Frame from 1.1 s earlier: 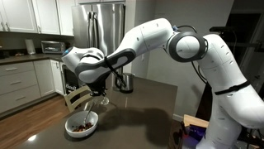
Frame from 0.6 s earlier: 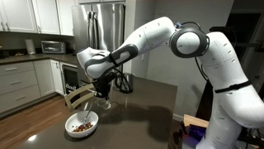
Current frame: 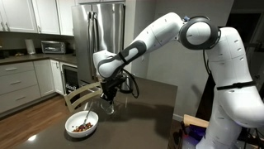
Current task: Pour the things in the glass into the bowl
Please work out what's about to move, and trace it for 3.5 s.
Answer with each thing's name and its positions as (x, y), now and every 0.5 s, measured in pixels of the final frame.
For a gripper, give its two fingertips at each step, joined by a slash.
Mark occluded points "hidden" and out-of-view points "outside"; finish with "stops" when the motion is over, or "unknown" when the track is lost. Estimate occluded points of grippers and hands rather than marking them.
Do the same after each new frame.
clear drinking glass: (108, 108) (111, 108) (113, 107) stops
gripper: (112, 103)/(112, 104) (116, 104)/(115, 104) (117, 103)/(116, 103) (119, 102)/(118, 102) (119, 103)/(118, 103) (120, 102)/(117, 104) (122, 100)/(114, 104) (119, 95)/(111, 101)

